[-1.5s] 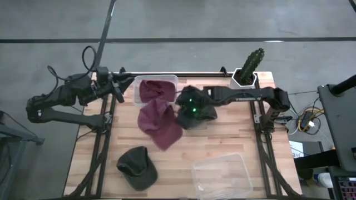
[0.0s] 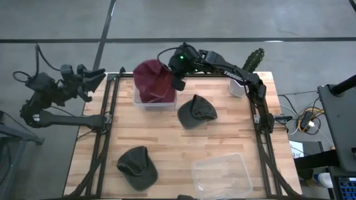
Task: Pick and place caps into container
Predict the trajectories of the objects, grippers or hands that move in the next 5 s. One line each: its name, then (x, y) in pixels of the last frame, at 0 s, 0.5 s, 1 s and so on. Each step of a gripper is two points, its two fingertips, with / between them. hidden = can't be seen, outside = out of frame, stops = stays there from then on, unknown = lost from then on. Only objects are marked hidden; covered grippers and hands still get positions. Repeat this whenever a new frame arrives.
maroon cap: (154, 81) (156, 84) (158, 87) (159, 89) (159, 89) (159, 89) (159, 89) (159, 88) (159, 89) (161, 91) (162, 92)
clear plastic container: (156, 92) (157, 92) (159, 92) (160, 92) (160, 92) (160, 92) (160, 92) (160, 92) (161, 93) (162, 94) (163, 94)
robot's left gripper: (113, 71)/(114, 75) (115, 73)/(116, 76) (118, 76)/(119, 79) stops
robot's right gripper: (171, 73)/(171, 73) (171, 79)/(171, 79) (172, 83)/(172, 83) (162, 76)/(164, 69) (165, 81)/(168, 74) (172, 88)/(174, 83) (173, 89)/(175, 85) (172, 83)/(172, 83) (176, 83)/(176, 83) (176, 88)/(176, 87) (174, 90)/(174, 89)

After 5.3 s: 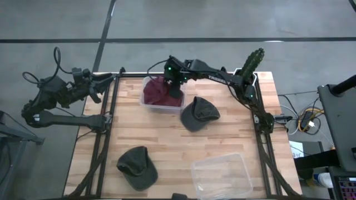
robot's right gripper: (170, 86)/(171, 82) (167, 91)/(170, 87) (175, 121)/(178, 119) (187, 135)/(192, 131) (186, 122)/(192, 117) (175, 114)/(180, 110) (154, 96)/(155, 93) (146, 95)/(147, 93) (170, 107)/(171, 107) (203, 119)/(204, 121) (201, 122)/(207, 127)

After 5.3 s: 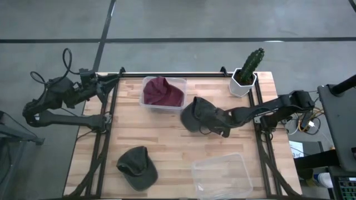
dark gray cap: (199, 114) (199, 114) (198, 115) (207, 107) (209, 81) (199, 68) (193, 67) (187, 67) (182, 69) (180, 74) (172, 78)
robot's left gripper: (123, 76)/(125, 79) (123, 76)/(125, 79) (123, 76)/(125, 79) (125, 76)/(127, 79) (134, 77)/(136, 80) (152, 79)/(154, 82) (158, 79)/(160, 82) (158, 78)/(161, 81) (160, 80)/(160, 80) (158, 84)/(158, 84) (146, 82)/(146, 82)
robot's right gripper: (202, 126)/(208, 129) (202, 125)/(208, 128) (204, 121)/(204, 122) (214, 115)/(214, 115) (216, 93)/(216, 93) (208, 81)/(208, 81) (199, 80)/(199, 80) (194, 81)/(194, 81) (193, 81)/(193, 81) (194, 87)/(196, 86) (194, 99)/(199, 94)

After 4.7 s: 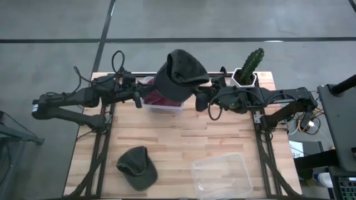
dark gray cap: (180, 76) (167, 80) (180, 109) (199, 136) (220, 161) (224, 167) (223, 170) (220, 174) (217, 177) stops
robot's left gripper: (154, 83)/(155, 83) (142, 85)/(142, 85) (154, 106)/(154, 106) (175, 131)/(175, 131) (195, 153)/(195, 153) (202, 161)/(202, 161) (202, 163)/(202, 163) (201, 166)/(201, 167) (201, 168)/(202, 169) (175, 159)/(176, 163) (159, 159)/(158, 163)
robot's right gripper: (192, 90)/(197, 88) (200, 102)/(204, 97) (215, 82)/(222, 77) (223, 79)/(231, 74) (228, 80)/(234, 74) (229, 79)/(236, 72) (230, 77)/(237, 71) (230, 77)/(237, 71) (230, 78)/(237, 71) (229, 80)/(236, 73) (228, 82)/(234, 76)

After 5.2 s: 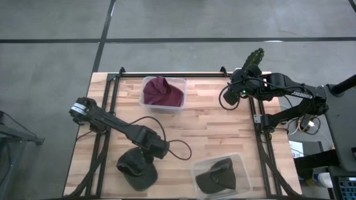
dark gray cap: (137, 168) (137, 168) (137, 169) (142, 162) (148, 156) (153, 149) (158, 114) (161, 89) (162, 81) stops
robot's left gripper: (155, 159)/(153, 163) (154, 162)/(152, 166) (157, 163)/(155, 167) (153, 168)/(151, 172) (155, 165)/(155, 165) (159, 136)/(159, 137) (151, 98)/(151, 98) (149, 77)/(149, 77) (146, 70)/(147, 70) stops
robot's right gripper: (228, 83)/(234, 76) (228, 83)/(234, 76) (228, 83)/(234, 76) (228, 83)/(234, 76) (227, 84)/(234, 78) (225, 85)/(231, 80) (209, 82)/(215, 78) (197, 80)/(201, 77) (179, 89)/(183, 84) (175, 90)/(179, 84) (175, 88)/(178, 84)

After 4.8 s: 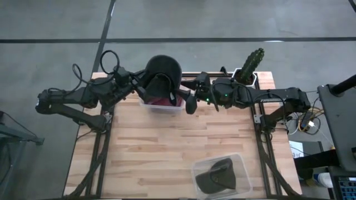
dark gray cap: (162, 79) (161, 82) (162, 90) (170, 112) (181, 130) (186, 136) (191, 141) (194, 143) (198, 146) stops
robot's left gripper: (146, 68)/(146, 68) (146, 69)/(146, 69) (148, 71)/(151, 75) (143, 75)/(146, 79) (156, 98)/(157, 100) (168, 113)/(170, 113) (178, 120)/(179, 120) (181, 120)/(181, 120) (181, 119)/(182, 119) (184, 123)/(186, 122) (189, 127)/(191, 125)
robot's right gripper: (175, 89)/(179, 83) (177, 86)/(177, 86) (177, 88)/(177, 88) (182, 108)/(182, 108) (190, 119)/(190, 119) (196, 127)/(196, 127) (198, 128)/(198, 128) (203, 132)/(203, 132) (204, 133)/(204, 133) (202, 133)/(202, 133) (201, 135)/(201, 135)

